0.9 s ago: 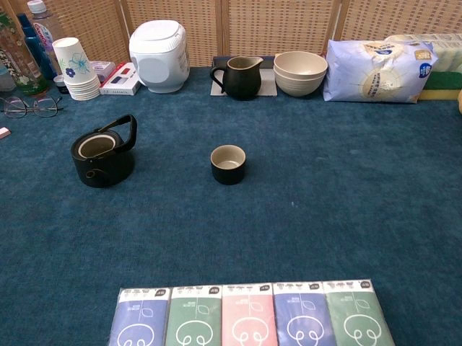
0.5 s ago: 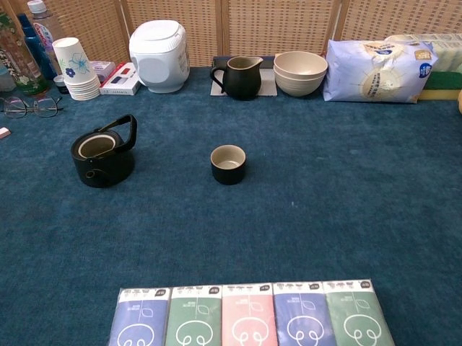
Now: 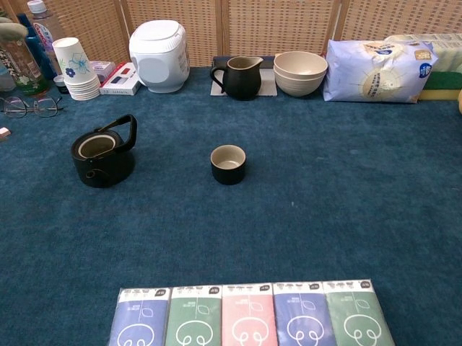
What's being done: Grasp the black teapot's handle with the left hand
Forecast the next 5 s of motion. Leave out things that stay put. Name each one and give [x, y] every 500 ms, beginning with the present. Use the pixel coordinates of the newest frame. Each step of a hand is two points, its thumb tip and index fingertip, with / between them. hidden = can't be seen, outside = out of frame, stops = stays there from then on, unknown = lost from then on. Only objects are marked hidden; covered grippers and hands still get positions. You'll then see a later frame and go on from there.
black teapot: [105, 155] [105, 155] [105, 155] [110, 153] [123, 152] [127, 151] stops
left robot hand: [6, 138]/[27, 32] [76, 150]/[114, 64] [62, 167]/[98, 89] [77, 162]/[111, 86] [100, 161]/[137, 83] [116, 161]/[154, 79] [105, 129]/[147, 48] [122, 125]/[164, 56] [142, 130]/[182, 74] [154, 132]/[189, 92] [157, 129]/[171, 110]

